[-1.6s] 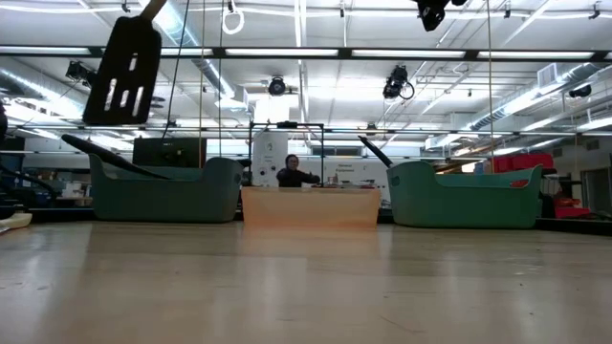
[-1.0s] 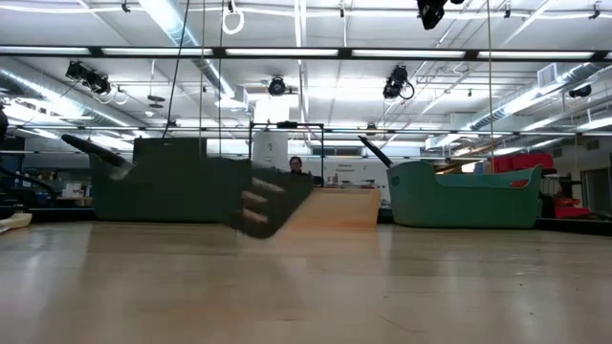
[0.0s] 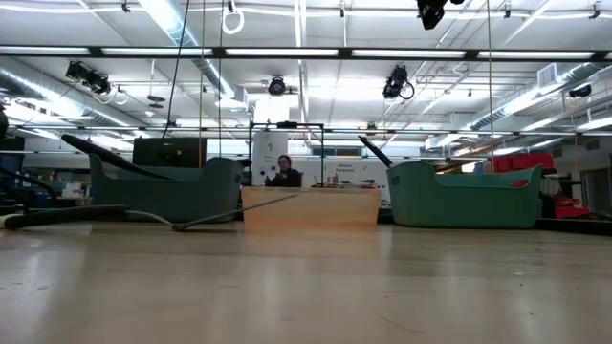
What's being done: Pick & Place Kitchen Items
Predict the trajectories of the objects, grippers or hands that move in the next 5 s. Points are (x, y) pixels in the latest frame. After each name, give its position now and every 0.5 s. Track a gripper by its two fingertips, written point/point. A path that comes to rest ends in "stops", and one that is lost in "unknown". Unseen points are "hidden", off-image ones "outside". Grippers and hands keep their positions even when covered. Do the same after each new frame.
robot's left gripper: outside outside outside (169, 9)/(169, 9) (168, 36)/(168, 36) (169, 56)/(168, 55) (170, 57)/(168, 54) (171, 61)/(166, 50) (171, 81)/(163, 64) (165, 95)/(154, 77) (155, 99)/(145, 80)
robot's right gripper: outside outside outside outside outside outside outside outside outside outside outside/(398, 1)

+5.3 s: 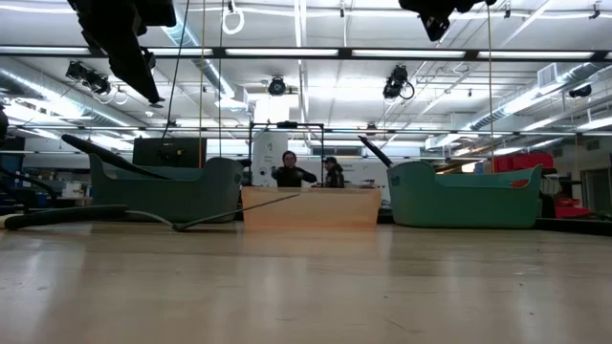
robot's left gripper: (155, 100)/(147, 81) (150, 104)/(140, 82) (145, 114)/(132, 93) (128, 146)/(106, 134) (127, 154)/(101, 145) (116, 149)/(90, 144) (94, 164)/(66, 162) (104, 164)/(80, 160) (110, 180)/(85, 180) (115, 180)/(92, 181) (117, 181)/(97, 181)

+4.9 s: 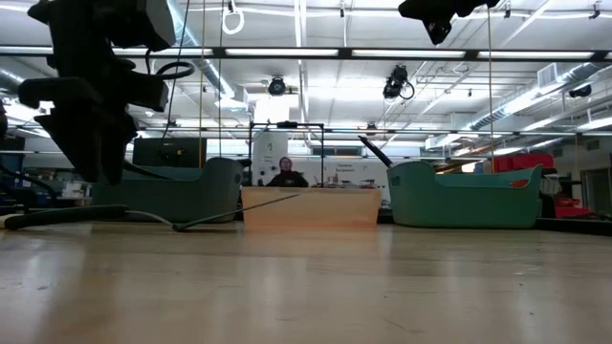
robot's left gripper: (116, 181)/(96, 181) (117, 182)/(98, 181) (118, 182)/(98, 181) (115, 183)/(96, 180) (115, 183)/(96, 180) (116, 183)/(98, 180) (112, 197)/(97, 198) (106, 208)/(91, 211) (114, 207)/(100, 212) (105, 224)/(84, 233) (101, 227)/(83, 233)

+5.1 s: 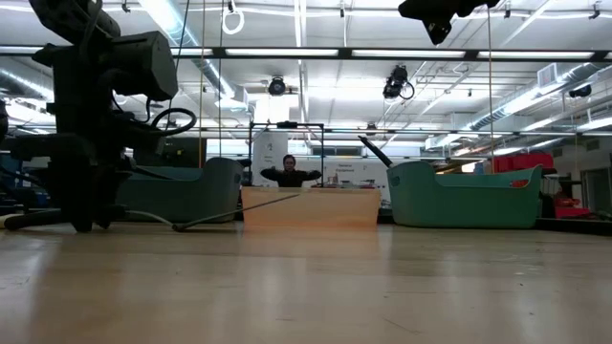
black slotted spatula: (153, 214) (153, 214) (151, 215) (151, 215) (151, 215) (149, 213) (148, 212) (163, 197) (182, 178) (206, 157) (227, 130)
robot's left gripper: (100, 227)/(82, 232) (97, 228)/(83, 232) (94, 229)/(85, 231) (94, 229)/(86, 231) (93, 229)/(84, 231) (94, 227)/(86, 229) (96, 222)/(87, 224) (95, 222)/(86, 223) (130, 192)/(122, 191) (153, 172)/(147, 171) (176, 152)/(172, 149)

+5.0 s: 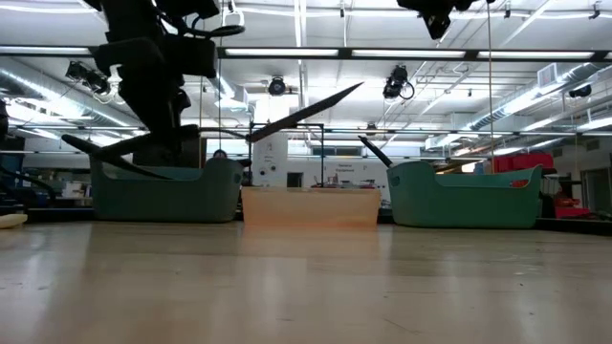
black slotted spatula: (227, 130) (241, 116) (249, 110) (273, 83) (289, 51) (295, 24) (294, 15) (293, 9) (293, 5) stops
robot's left gripper: (176, 152)/(172, 149) (192, 139)/(189, 136) (204, 134)/(203, 129) (238, 116)/(240, 109) (269, 80)/(272, 71) (284, 50)/(288, 40) (286, 42)/(291, 33) (299, 21)/(303, 10) (306, 3)/outside outside outside
robot's right gripper: (398, 1)/(397, 4) outside outside outside outside outside outside outside outside outside outside

